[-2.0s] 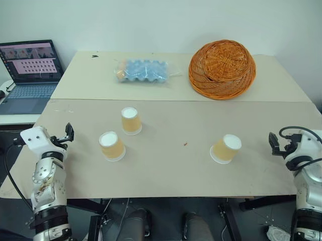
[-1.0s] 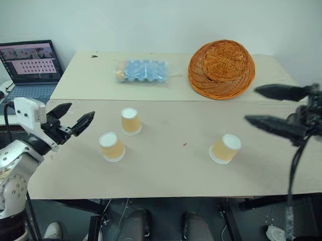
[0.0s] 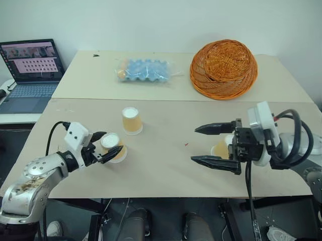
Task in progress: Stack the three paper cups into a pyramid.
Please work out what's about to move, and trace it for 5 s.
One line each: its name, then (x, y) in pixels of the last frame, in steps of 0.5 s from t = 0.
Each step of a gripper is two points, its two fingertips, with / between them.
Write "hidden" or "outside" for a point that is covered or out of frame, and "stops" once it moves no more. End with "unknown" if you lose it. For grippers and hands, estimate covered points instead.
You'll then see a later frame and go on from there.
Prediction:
tan paper cup: (114, 148) (114, 148) (119, 143) (151, 140) (184, 138) (192, 137) stops
tan paper cup: (131, 122) (131, 122) (131, 122) (134, 121) (136, 121) (136, 120) (136, 120) (136, 120) (136, 120) (137, 120) (141, 120)
left gripper: (107, 133)/(123, 146) (112, 131)/(125, 142) (119, 127)/(130, 138) (156, 126)/(163, 138) (192, 125)/(196, 139) (201, 123)/(204, 138) (200, 110)/(206, 131) (173, 89)/(187, 110) (129, 103)/(151, 109) (115, 105)/(138, 112) (124, 108)/(145, 115)
right gripper: (194, 131)/(191, 158) (195, 128)/(190, 155) (197, 126)/(191, 153) (201, 125)/(192, 152) (205, 124)/(194, 150) (206, 123)/(195, 149) (205, 122)/(194, 148) (208, 122)/(197, 147) (226, 120)/(212, 140) (234, 122)/(219, 141) (236, 122)/(221, 142)

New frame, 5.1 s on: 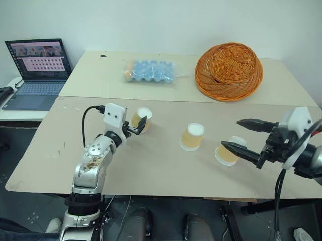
tan paper cup: (141, 120) (134, 120) (134, 120) (134, 120) (136, 120) (150, 126) (175, 134) (173, 139) (175, 139) (175, 139) (173, 137)
left gripper: (126, 108)/(147, 116) (117, 102)/(139, 109) (119, 109)/(139, 115) (123, 110)/(143, 116) (129, 106)/(146, 111) (146, 111)/(161, 119) (179, 120)/(189, 133) (178, 125)/(187, 139) (179, 125)/(188, 140) (179, 124)/(189, 143) (171, 122)/(182, 141)
right gripper: (236, 122)/(221, 142) (236, 122)/(221, 142) (237, 121)/(221, 141) (237, 121)/(222, 141) (238, 120)/(223, 141) (240, 120)/(223, 140) (240, 120)/(223, 139) (242, 119)/(225, 139) stops

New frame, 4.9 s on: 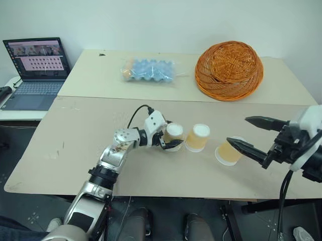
tan paper cup: (230, 151) (230, 151) (230, 151) (230, 151) (230, 151) (230, 151) (230, 151) (230, 151) (230, 151) (228, 149) (224, 145)
left gripper: (173, 122)/(184, 141) (165, 123)/(174, 143) (158, 110)/(163, 135) (160, 118)/(164, 139) (166, 124)/(172, 144) (170, 124)/(177, 145) (177, 123)/(183, 144) (174, 119)/(179, 139) (169, 113)/(174, 137) (168, 112)/(172, 138) (165, 111)/(170, 137)
right gripper: (245, 118)/(226, 138) (242, 118)/(225, 138) (245, 123)/(228, 142) (251, 124)/(232, 143) (255, 123)/(235, 142) (256, 122)/(236, 142) (258, 122)/(237, 142) (257, 125)/(238, 144) (255, 140)/(238, 156) (247, 140)/(232, 154) (238, 133)/(223, 145)

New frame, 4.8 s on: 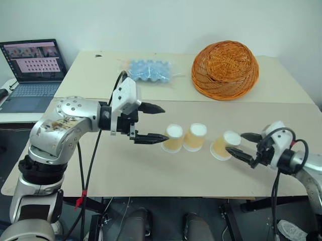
tan paper cup: (225, 146) (224, 144) (225, 141) (230, 95) (197, 116) (192, 120) stops
left gripper: (166, 111)/(170, 138) (165, 110)/(171, 136) (166, 110)/(171, 137) (154, 113)/(158, 141) (150, 120)/(156, 147) (149, 120)/(156, 147) (149, 120)/(156, 146) (149, 119)/(157, 145) (150, 118)/(157, 144) (122, 117)/(136, 134) (86, 115)/(108, 121)
right gripper: (241, 135)/(225, 148) (234, 130)/(219, 141) (235, 129)/(221, 138) (242, 77)/(227, 96) (202, 96)/(197, 118) (195, 102)/(190, 122) (192, 101)/(187, 124) (199, 102)/(194, 123) (205, 102)/(201, 123) (229, 109)/(216, 123) (249, 120)/(228, 125)

